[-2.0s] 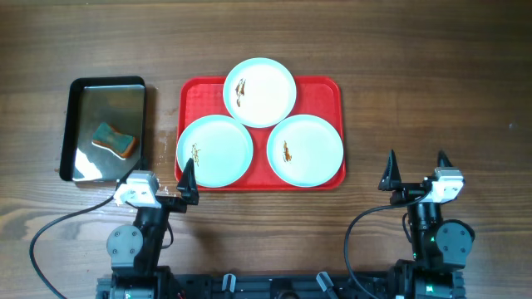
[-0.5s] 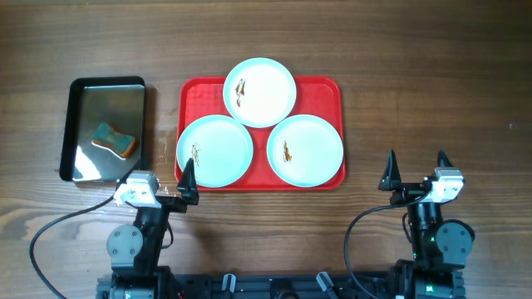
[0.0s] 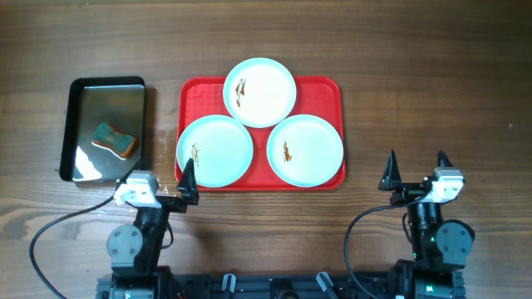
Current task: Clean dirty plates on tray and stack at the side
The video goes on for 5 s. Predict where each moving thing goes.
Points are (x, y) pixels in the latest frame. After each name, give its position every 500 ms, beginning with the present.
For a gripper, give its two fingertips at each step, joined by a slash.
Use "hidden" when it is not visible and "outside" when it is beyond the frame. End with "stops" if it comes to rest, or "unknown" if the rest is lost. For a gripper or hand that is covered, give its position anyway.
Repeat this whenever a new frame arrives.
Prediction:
robot's left gripper: (144, 160)/(188, 163) (144, 160)/(188, 163) (144, 160)/(188, 163) (144, 160)/(188, 163) (144, 160)/(188, 163) (139, 144)/(182, 155) (83, 106)/(120, 71) (113, 140)/(131, 116) (118, 153)/(131, 133) (110, 146)/(128, 114) (96, 140)/(112, 113)

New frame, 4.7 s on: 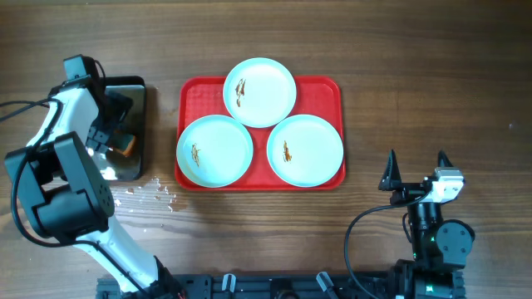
green and orange sponge: (116, 140) (117, 141) (118, 141) (119, 140) (121, 137) (122, 136) (114, 118) (98, 92) (66, 60) hidden (52, 53)
robot's left gripper: (103, 143)/(121, 111) (97, 143)/(113, 116) (98, 146)/(116, 117) (115, 136)/(116, 134) (130, 139)/(132, 135) (119, 146)/(137, 114) (103, 101)/(103, 101) (75, 75)/(75, 75) (52, 52)/(52, 52) (58, 66)/(58, 66) (58, 65)/(58, 65)

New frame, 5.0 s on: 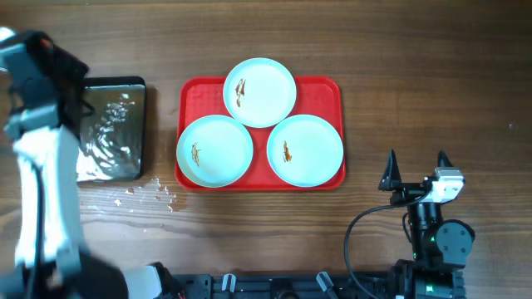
green and orange sponge: (52, 53) (97, 73) (141, 93) (167, 112) (184, 131) (203, 143) (215, 140) (221, 140) (227, 140) (212, 142) (218, 147)
robot's left gripper: (58, 65)/(58, 65) (69, 76)/(69, 76) (144, 93)/(144, 93) (185, 122)/(185, 122) (186, 147)/(186, 147) (207, 142)/(207, 142) (209, 149)/(219, 145) (208, 151)/(223, 145) (224, 141)/(224, 141) (182, 150)/(182, 150) (221, 148)/(221, 148)
robot's right gripper: (393, 151)/(439, 152) (394, 150)/(440, 151) (369, 139)/(397, 111) (237, 120)/(263, 112) (237, 132)/(247, 130) (248, 138)/(248, 138) stops

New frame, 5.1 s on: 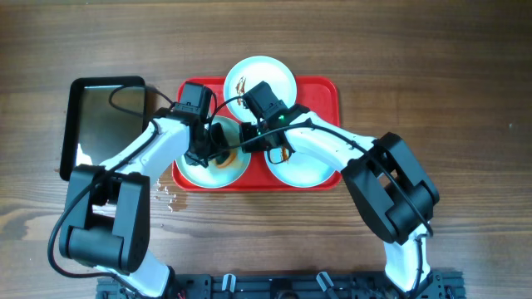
green and orange sponge: (223, 150) hidden (199, 126) (201, 128) (201, 130) (202, 130) (204, 130) (205, 130) (205, 125) (222, 132) (223, 138)
light blue plate: (213, 152) (215, 143) (243, 90) (242, 99) (290, 75) (391, 103) stops
light blue plate: (260, 91) (260, 91) hidden hidden (265, 87) (265, 87) (265, 87) (265, 87) (222, 124) (222, 135) (223, 137)
robot's left gripper: (220, 153)/(220, 153) (175, 143)/(175, 143) (194, 123)/(194, 123) (194, 128)/(194, 128) (194, 128)/(194, 128) (194, 128)/(194, 128) (197, 127)/(197, 127) (200, 128)/(200, 128) (199, 120)/(199, 120) (220, 129)/(220, 128) (197, 140)/(197, 140)
robot's right gripper: (246, 142)/(246, 142) (248, 134)/(248, 134) (282, 80)/(282, 80) (267, 84)/(267, 84) (329, 73)/(329, 73) (421, 106)/(434, 116) (298, 76)/(326, 80) (294, 90)/(303, 92) (255, 119)/(255, 119) (254, 129)/(255, 129) (251, 133)/(251, 133)

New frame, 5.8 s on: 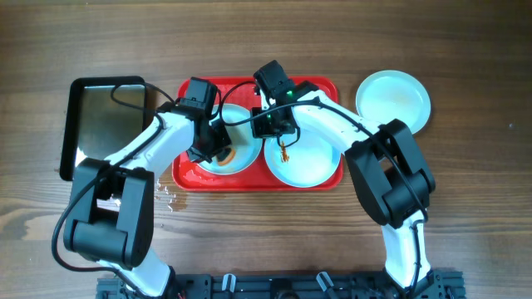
green and orange sponge: (223, 149) hidden (205, 132) (208, 135) (209, 135) (209, 135) (209, 135) (209, 135) (209, 135) (209, 135) (235, 131)
light blue plate: (226, 139) (218, 138) (243, 103) (283, 65) (312, 60) (389, 80) (393, 103) stops
light blue plate: (303, 151) (303, 151) (303, 151) (303, 151) (303, 151) (303, 151) (303, 151) (303, 151) (293, 147) (269, 137) (245, 135)
robot's left gripper: (221, 149)/(221, 149) (181, 146)/(181, 146) (190, 125)/(191, 125) (202, 132)/(203, 131) (203, 131)/(203, 131) (203, 130)/(203, 130) (203, 130)/(203, 130) (203, 130)/(203, 130) (203, 132)/(203, 132) (202, 132)/(202, 132) (226, 125)/(226, 125)
robot's right gripper: (258, 132)/(258, 132) (250, 136)/(251, 136) (270, 108)/(271, 108) (308, 54)/(308, 54) (326, 48)/(326, 48) (442, 97)/(442, 98) (340, 118)/(357, 125) (334, 144)/(343, 145) (327, 148)/(334, 149) (302, 137)/(303, 137) (274, 136)/(274, 136)

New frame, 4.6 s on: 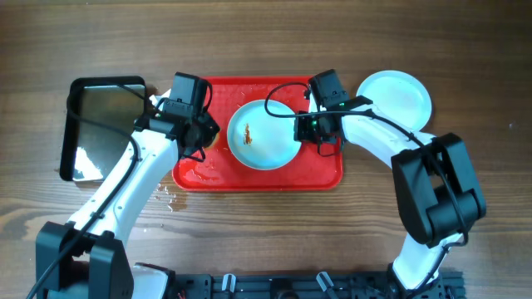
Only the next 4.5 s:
green and orange sponge: (209, 135) (241, 130) (242, 137) (225, 127) (235, 143) (212, 126) (193, 108) (200, 114) (206, 120) (208, 121)
light blue plate: (264, 135) (240, 135) (244, 139) (247, 141) (248, 141) (253, 141) (265, 128) (280, 108) (296, 87) (378, 68)
robot's left gripper: (203, 132)/(203, 132) (239, 126)/(239, 126) (245, 139)/(245, 139) (199, 122)/(199, 122) (259, 148)/(259, 148) (212, 136)/(212, 136) (196, 115)/(196, 115) (202, 118)/(202, 118) stops
robot's right gripper: (298, 135)/(298, 135) (274, 136)/(274, 136) (281, 141)/(281, 141) (283, 141)/(284, 142) (284, 141)/(284, 141) (284, 142)/(284, 142) (336, 92)/(337, 92) (323, 53)/(324, 53) (325, 53)/(325, 53) (428, 70)/(428, 70)

